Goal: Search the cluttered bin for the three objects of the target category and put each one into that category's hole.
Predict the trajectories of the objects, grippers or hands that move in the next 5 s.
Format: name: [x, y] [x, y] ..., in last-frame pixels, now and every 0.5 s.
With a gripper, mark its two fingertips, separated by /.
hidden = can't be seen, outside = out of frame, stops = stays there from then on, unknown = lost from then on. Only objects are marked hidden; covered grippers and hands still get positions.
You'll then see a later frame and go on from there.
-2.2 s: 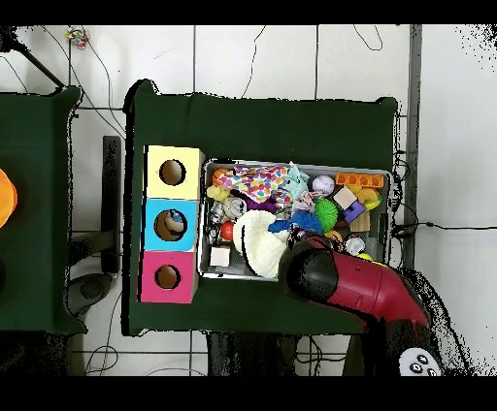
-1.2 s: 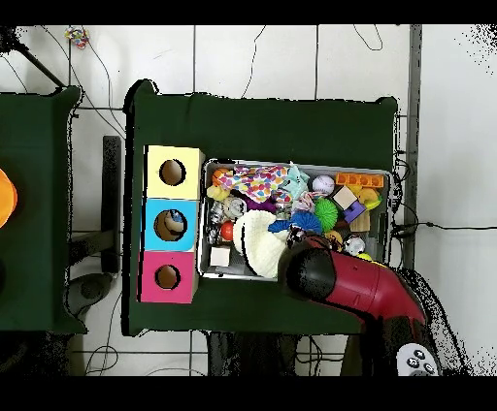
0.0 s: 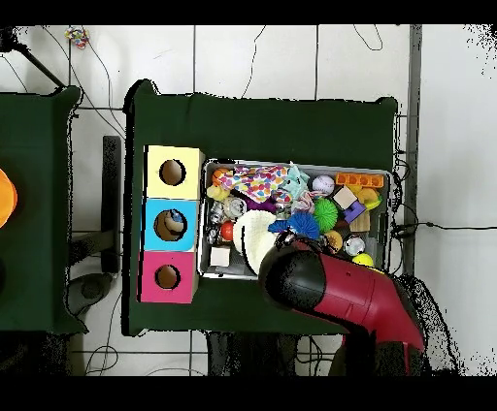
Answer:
gripper: [307, 240]/[313, 242] [309, 251]/[315, 254] [311, 250]/[318, 252] [311, 250]/[317, 252] [310, 245]/[316, 248] [299, 247]/[305, 249] [303, 234]/[309, 237] [308, 219]/[313, 221] [305, 224]/[310, 226] [294, 230]/[299, 232] [280, 236]/[285, 238]

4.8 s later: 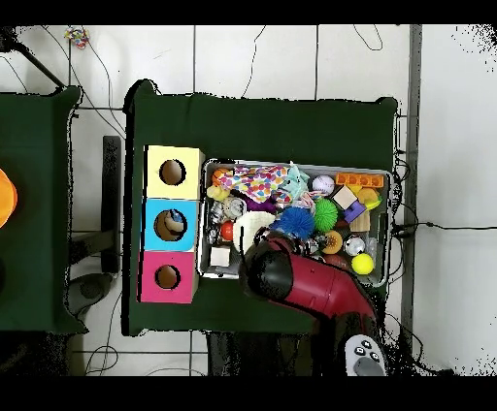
gripper: [284, 233]/[289, 235] [278, 240]/[283, 242] [272, 240]/[286, 246] [268, 240]/[282, 245] [264, 238]/[279, 244] [265, 240]/[279, 245] [271, 247]/[285, 253] [275, 244]/[289, 250] [277, 245]/[291, 251] [276, 244]/[289, 250] [278, 240]/[291, 246]

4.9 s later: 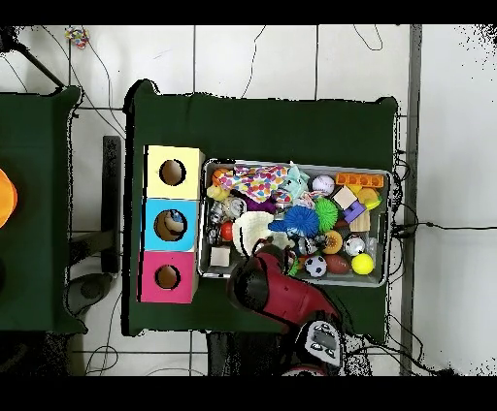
clear plastic bottle: [276, 246] [276, 246] [276, 246] [276, 246] [273, 247] [263, 250] [243, 255] [229, 247] [218, 234] [202, 222] [185, 215]
gripper: [277, 241]/[291, 247] [278, 240]/[291, 246] [280, 241]/[288, 245] [280, 241]/[288, 245] [280, 238]/[288, 242] [271, 239]/[280, 243] [251, 247]/[260, 251] [235, 246]/[244, 248] [227, 227]/[237, 229] [212, 212]/[222, 214] [189, 203]/[199, 206]

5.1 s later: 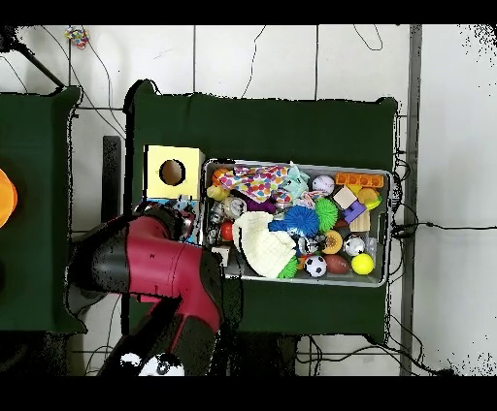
clear plastic bottle: [180, 214] [177, 211] [176, 210] [174, 210] [172, 209] [170, 207] [169, 205] [168, 206] [166, 209] [161, 215] [159, 220]
gripper: [185, 202]/[194, 205] [184, 200]/[194, 203] [182, 199]/[191, 202] [180, 201]/[189, 204] [178, 197]/[187, 200] [177, 194]/[186, 197] [176, 194]/[185, 198] [175, 196]/[184, 199] [170, 197]/[179, 201] [161, 202]/[170, 206] [158, 204]/[173, 211]

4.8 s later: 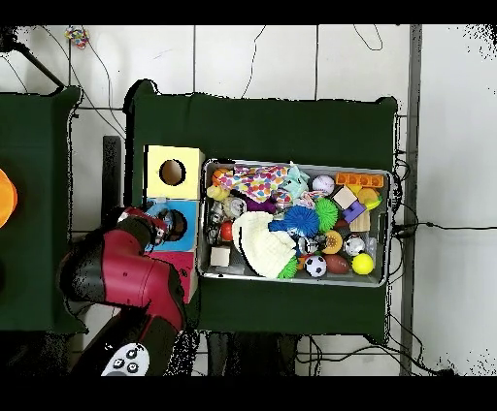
clear plastic bottle: [158, 219] [162, 222] [169, 221] [171, 220] [169, 219] [168, 218] [168, 219] [168, 220] stops
gripper: [160, 205]/[169, 208] [164, 207]/[179, 214] [176, 206]/[190, 213] [179, 206]/[193, 214] [174, 203]/[189, 211] [169, 198]/[184, 206] [175, 201]/[178, 203] [177, 206]/[177, 206] [189, 217]/[189, 217] [194, 226]/[194, 226] [191, 227]/[191, 227]

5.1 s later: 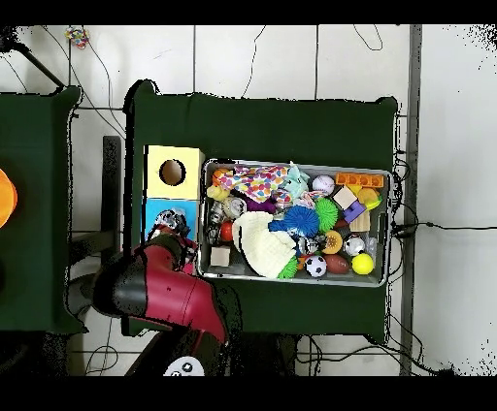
gripper: [190, 227]/[190, 227] [187, 229]/[187, 229] [187, 230]/[187, 230] [187, 230]/[187, 230] [186, 228]/[186, 228] [186, 228]/[186, 228] [186, 227]/[186, 227] [185, 224]/[185, 224] [185, 223]/[185, 223] [184, 221]/[184, 221] [182, 219]/[182, 219]

